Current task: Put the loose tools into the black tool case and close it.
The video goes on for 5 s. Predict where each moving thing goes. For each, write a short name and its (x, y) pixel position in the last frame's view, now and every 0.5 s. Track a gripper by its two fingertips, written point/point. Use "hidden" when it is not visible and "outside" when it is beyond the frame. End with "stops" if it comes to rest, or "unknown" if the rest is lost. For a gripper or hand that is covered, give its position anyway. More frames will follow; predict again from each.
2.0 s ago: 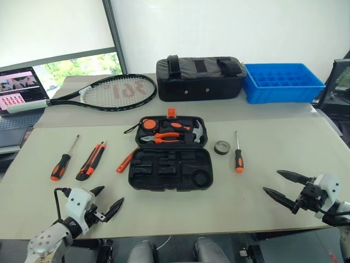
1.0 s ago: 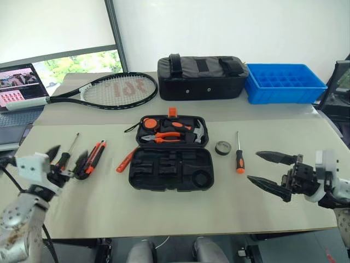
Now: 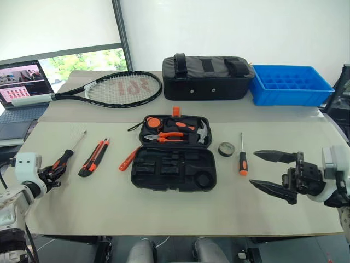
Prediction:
black and orange Phillips screwdriver: (66, 156) (84, 118) (166, 140) (168, 152) stops
black and orange flathead screwdriver: (243, 158) (243, 158) (243, 158) (243, 158) (243, 158) (243, 158) (243, 158) (243, 158) (243, 158) (231, 139) (219, 119)
left gripper: (57, 166)/(66, 165) (73, 128)/(84, 132) (155, 138)/(157, 147) (159, 147)/(159, 156) (156, 144)/(155, 161) (176, 130)/(176, 144) (172, 128)/(174, 144) (169, 126)/(171, 144) (164, 129)/(165, 154) (149, 134)/(152, 159) (135, 139)/(138, 165)
right gripper: (253, 152)/(249, 180) (263, 152)/(259, 178) (270, 154)/(264, 179) (274, 156)/(266, 180) (274, 154)/(265, 179) (273, 152)/(264, 178) (269, 150)/(256, 170) (264, 148)/(247, 162) (260, 148)/(240, 156) (243, 137)/(231, 143) (225, 125)/(222, 131)

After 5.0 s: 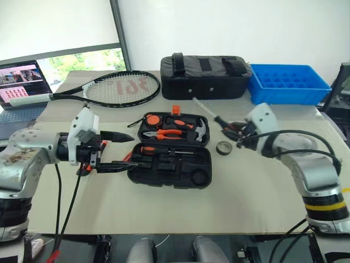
black and orange flathead screwdriver: (219, 119) (184, 157) (182, 158) (182, 159) (181, 158) (182, 158) (184, 158) stops
orange voltage tester pen: (127, 159) (127, 159) (127, 159) (127, 159) (127, 159) (127, 159) (127, 159) (127, 159) (127, 159) (124, 156) (119, 142)
left gripper: (135, 139)/(138, 165) (114, 147)/(121, 173) (111, 154)/(118, 180) (112, 150)/(119, 176) (112, 153)/(120, 179) (112, 154)/(120, 180) (110, 158)/(119, 182) (110, 158)/(124, 175) (114, 159)/(130, 170) (114, 158)/(126, 164) (111, 147)/(119, 149)
right gripper: (225, 125)/(222, 131) (196, 152)/(195, 162) (192, 155)/(188, 160) (178, 134)/(174, 142) (178, 157)/(177, 161) (173, 147)/(170, 151) (179, 153)/(178, 157) (209, 144)/(202, 154) (236, 140)/(227, 158) (255, 148)/(250, 167) (270, 151)/(266, 173)

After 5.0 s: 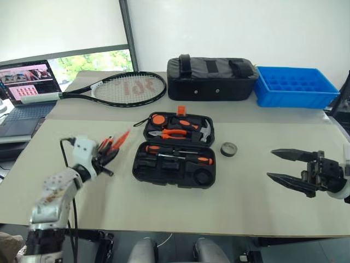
orange voltage tester pen: (119, 142) (156, 152) (156, 160) stops
left gripper: (111, 147)/(119, 149) (147, 150)/(149, 159) (149, 155)/(147, 163) (150, 153)/(149, 161) (152, 153)/(150, 164) (154, 153)/(153, 167) (154, 135)/(156, 155) (162, 161)/(164, 164) (163, 157)/(160, 161) (162, 157)/(161, 161) (161, 153)/(156, 157)
right gripper: (270, 151)/(266, 173) (269, 151)/(266, 173) (270, 158)/(266, 181) (270, 159)/(266, 181) (270, 159)/(266, 181) (270, 159)/(266, 181) (270, 159)/(265, 182) (268, 164)/(263, 186) stops

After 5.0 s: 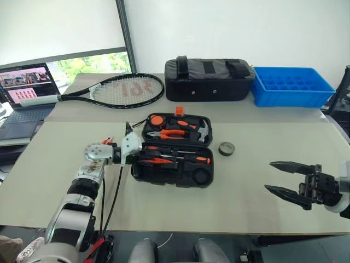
orange and black utility knife: (98, 156) (98, 156) (98, 156) (97, 152) (135, 130) (167, 173) (165, 173) (165, 174) stops
left gripper: (161, 153)/(156, 157) (135, 153)/(139, 157) (109, 153)/(121, 157) (95, 153)/(105, 154) (134, 127)/(140, 139) (165, 167)/(165, 182) (164, 167)/(160, 180) (165, 167)/(161, 178) (170, 169)/(168, 176) (175, 170)/(176, 174) (176, 171)/(176, 175)
right gripper: (269, 163)/(264, 185) (265, 158)/(262, 181) (262, 152)/(259, 177) (262, 151)/(259, 177) (268, 151)/(265, 178) (268, 155)/(265, 182) (268, 157)/(265, 184) stops

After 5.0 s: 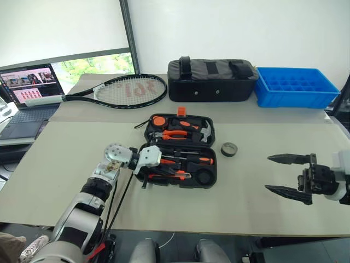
black and orange Phillips screwdriver: (168, 151) (168, 151) (168, 151) (168, 151) (168, 151) (168, 151) (168, 151) (168, 151) (167, 151) (164, 150) (161, 152)
orange and black utility knife: (166, 175) (163, 174) (163, 174) (163, 174) (163, 174) (163, 174) (163, 174) (163, 174) (162, 174) (160, 174) (159, 177)
roll of black tape: (226, 148) (226, 148) (226, 148) (220, 153) (211, 159) (204, 166) (200, 174) stops
left gripper: (176, 171)/(176, 175) (172, 144)/(176, 152) (150, 141)/(153, 169) (148, 143)/(152, 172) (147, 145)/(151, 173) (145, 146)/(149, 174) (144, 147)/(148, 175) (132, 137)/(141, 158) (130, 130)/(139, 141) (142, 127)/(142, 129) (139, 129)/(139, 131)
right gripper: (267, 158)/(265, 186) (246, 138)/(239, 161) (225, 140)/(224, 159) (219, 150)/(218, 161) (212, 159)/(211, 167) (205, 168)/(205, 175) (198, 171)/(201, 186) (208, 144)/(205, 163) (213, 132)/(207, 141) (200, 129)/(201, 131) (205, 130)/(206, 133)

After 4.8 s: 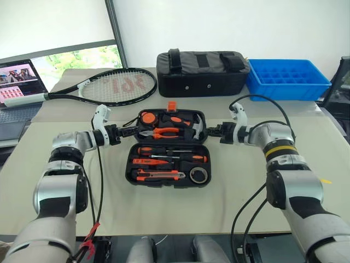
black and orange Phillips screwdriver: (161, 151) (160, 153) (161, 154) (168, 152) (173, 149) (174, 147) hidden hidden hidden hidden hidden
black and orange flathead screwdriver: (183, 158) (182, 160) (183, 161) (189, 157) (194, 154) (195, 153) hidden hidden hidden hidden hidden
orange voltage tester pen: (151, 162) (151, 165) (151, 166) (159, 164) (164, 161) (165, 158) hidden hidden hidden hidden hidden
orange and black utility knife: (159, 175) (159, 178) (160, 180) (168, 177) (173, 174) (173, 172) hidden hidden hidden hidden hidden
roll of black tape: (199, 175) (199, 177) (200, 178) (209, 172) (214, 170) (213, 170) hidden hidden hidden hidden hidden
black tool case with orange latch: (170, 150) (169, 151) (169, 150) (176, 143) (182, 141) (184, 151) (183, 162) (180, 153) (179, 147) stops
left gripper: (140, 128)/(140, 131) (138, 129)/(138, 132) (136, 129)/(136, 132) (137, 128)/(138, 131) (138, 128)/(140, 131) (138, 139)/(138, 146) (125, 142)/(128, 154) (139, 134)/(144, 147) (165, 133)/(169, 146) (175, 131)/(179, 143) (178, 131)/(182, 143)
right gripper: (206, 129)/(207, 133) (204, 130)/(205, 133) (205, 130)/(205, 133) (212, 123)/(211, 126) (221, 124)/(219, 127) (232, 137)/(229, 146) (235, 170)/(234, 188) (221, 165)/(219, 182) (217, 150)/(211, 163) (212, 156)/(204, 166) (201, 159)/(195, 166)

